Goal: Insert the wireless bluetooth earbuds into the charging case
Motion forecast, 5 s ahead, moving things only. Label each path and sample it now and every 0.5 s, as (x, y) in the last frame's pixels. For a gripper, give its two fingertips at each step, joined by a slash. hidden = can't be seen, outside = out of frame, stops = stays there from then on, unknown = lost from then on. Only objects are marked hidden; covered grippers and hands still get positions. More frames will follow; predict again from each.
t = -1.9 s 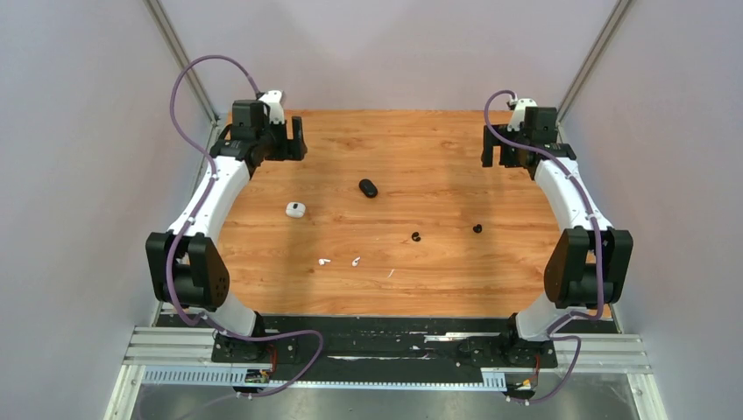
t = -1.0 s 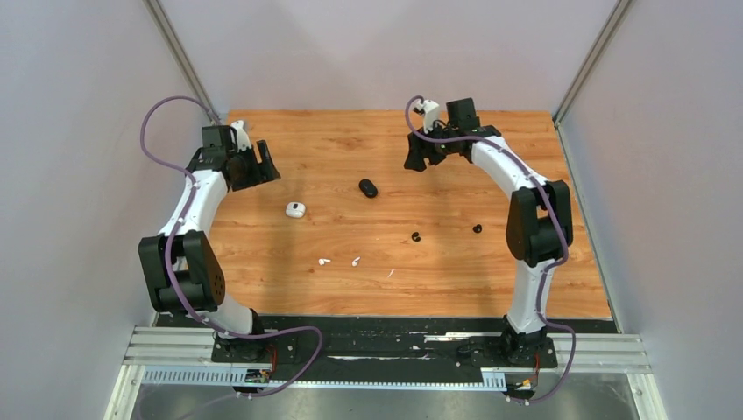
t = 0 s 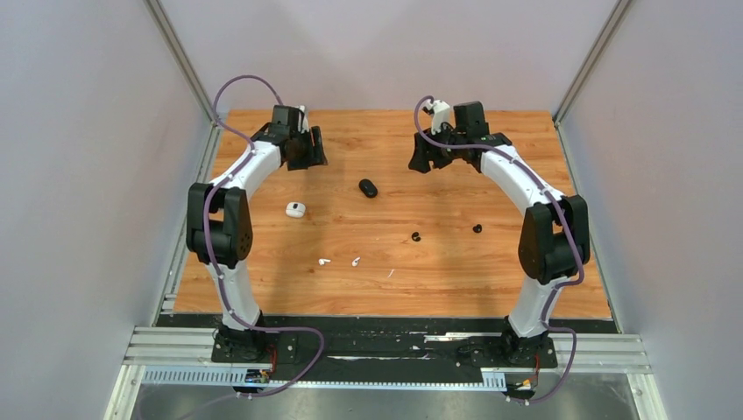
robot's left gripper: (308, 166)/(326, 162) (266, 189)/(289, 184) (285, 194)/(305, 189) (354, 173)/(371, 173) (366, 186)/(381, 188) (328, 150)/(355, 152) (283, 178)/(310, 174) (287, 180)/(312, 174) (289, 183)/(314, 176) (330, 172)/(346, 170) (371, 124)/(377, 132)
robot's right gripper: (410, 166)/(425, 159) (413, 171)/(430, 165) (409, 173)/(425, 168) (418, 169)/(434, 166) (428, 167)/(445, 165) (393, 180)/(409, 177) (367, 192)/(385, 185) (365, 195)/(384, 188) (374, 197)/(384, 193) (399, 190)/(407, 183) (396, 136)/(403, 124)

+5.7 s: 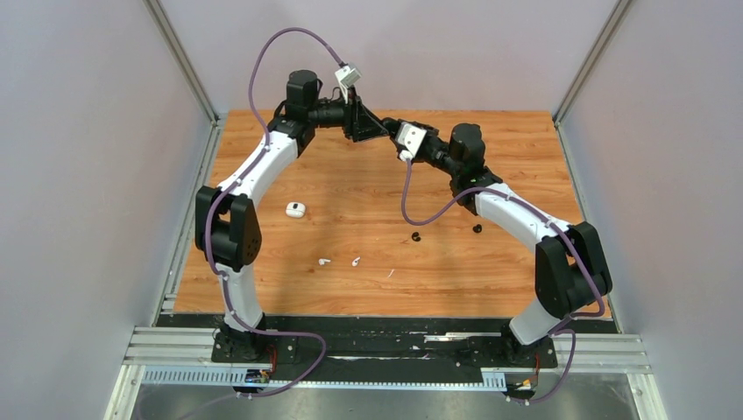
black charging case: (390, 125) (390, 125) (390, 126) (390, 123) (383, 140) (384, 146) (381, 143) (380, 139) (381, 137) stops
robot's left gripper: (384, 124)/(388, 132) (389, 125)/(392, 132) (392, 127)/(395, 133) (392, 126)/(392, 128) (381, 141)/(381, 147) (384, 146)/(383, 153) (382, 142)/(381, 149) (380, 139)/(380, 146) (382, 138)/(382, 145) stops
robot's right gripper: (391, 136)/(397, 123) (392, 135)/(398, 123) (391, 136)/(397, 124) (392, 140)/(407, 109) (407, 130)/(416, 105) (388, 156)/(390, 132) (387, 147)/(390, 131) (386, 142)/(390, 130) (389, 138)/(393, 127) (390, 132)/(393, 125) (391, 130)/(395, 122)

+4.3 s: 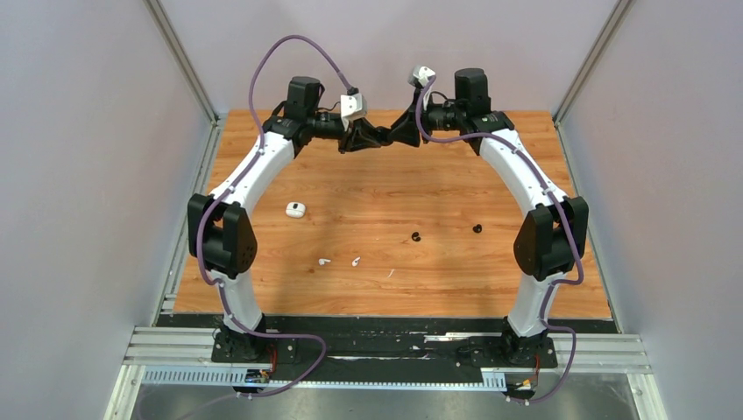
black charging case: (382, 136) (384, 132) (384, 131) (384, 132) (384, 132) (384, 132) (385, 133) (385, 133) (386, 135) (388, 142) (386, 153)
robot's left gripper: (382, 138)/(382, 144) (383, 136)/(384, 141) (383, 135)/(384, 140) (384, 135)/(384, 139) (384, 136)/(384, 140) (383, 135)/(384, 139) (384, 136)/(384, 140) (384, 137)/(384, 141) (384, 138)/(385, 141) (375, 137)/(379, 148) (369, 122)/(375, 130)
robot's right gripper: (390, 135)/(393, 127) (391, 130)/(394, 124) (392, 128)/(396, 120) (392, 126)/(394, 122) (392, 130)/(395, 124) (394, 132)/(397, 126) (394, 134)/(396, 129) (393, 135)/(394, 132) (395, 135)/(396, 132) (398, 137)/(399, 134) (393, 152)/(393, 150)

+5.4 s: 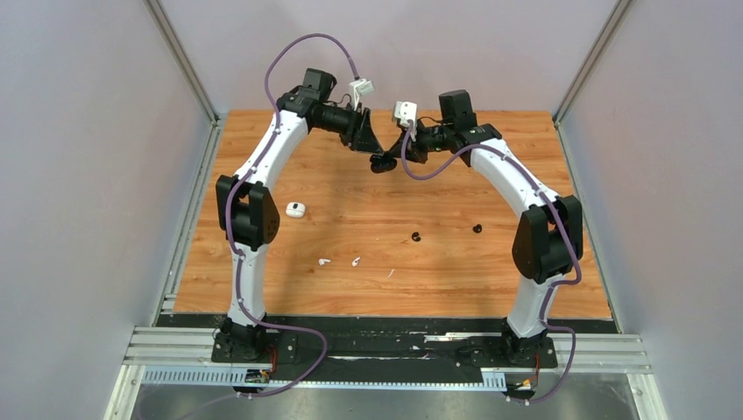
black charging case: (383, 162) (382, 161) (381, 161) (380, 161) (380, 160) (380, 161) (373, 156) (367, 152) stops
robot's left gripper: (376, 145)/(382, 151) (377, 148)/(381, 153) (379, 150)/(382, 153) (379, 150)/(382, 153) (379, 151)/(383, 154) (380, 152)/(381, 153) (376, 149)/(377, 150) (365, 144)/(366, 147) stops
robot's right gripper: (391, 154)/(391, 152) (389, 153)/(389, 151) (388, 153)/(388, 151) (387, 153)/(387, 151) (386, 152)/(387, 150) (386, 153)/(387, 151) (390, 144)/(393, 135) (437, 169)/(445, 162) (476, 216)/(482, 211) (478, 232)/(478, 225) (478, 232)/(477, 225)

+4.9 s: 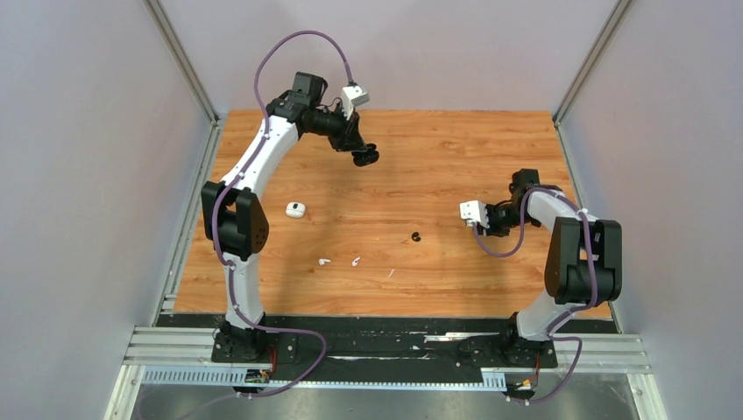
robot's right gripper: (478, 233)/(477, 226) (478, 230)/(477, 222) (478, 229)/(477, 225) (476, 231)/(475, 226) (478, 233)/(476, 225) (478, 232)/(476, 223) (479, 222)/(477, 212) (473, 219)/(472, 210) stops

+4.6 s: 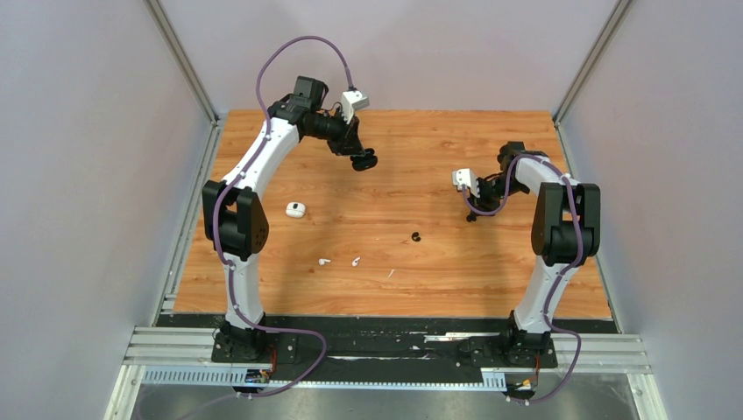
black charging case: (365, 160) (365, 161) (365, 161) (369, 164) (377, 173) (383, 176) stops
black earbud: (470, 218) (471, 220) (470, 216) (452, 199) (410, 171) (390, 159) (391, 163) hidden hidden hidden hidden
robot's left gripper: (364, 152)/(365, 153) (364, 153)/(365, 154) (365, 153)/(365, 154) (368, 154)/(369, 155) (382, 162)/(382, 163) stops
robot's right gripper: (471, 216)/(470, 207) (472, 219)/(471, 211) (472, 219)/(472, 218) (449, 188)/(449, 187) (404, 154)/(404, 153) (390, 162)/(389, 160) (392, 165)/(392, 164) (393, 170)/(393, 169) stops

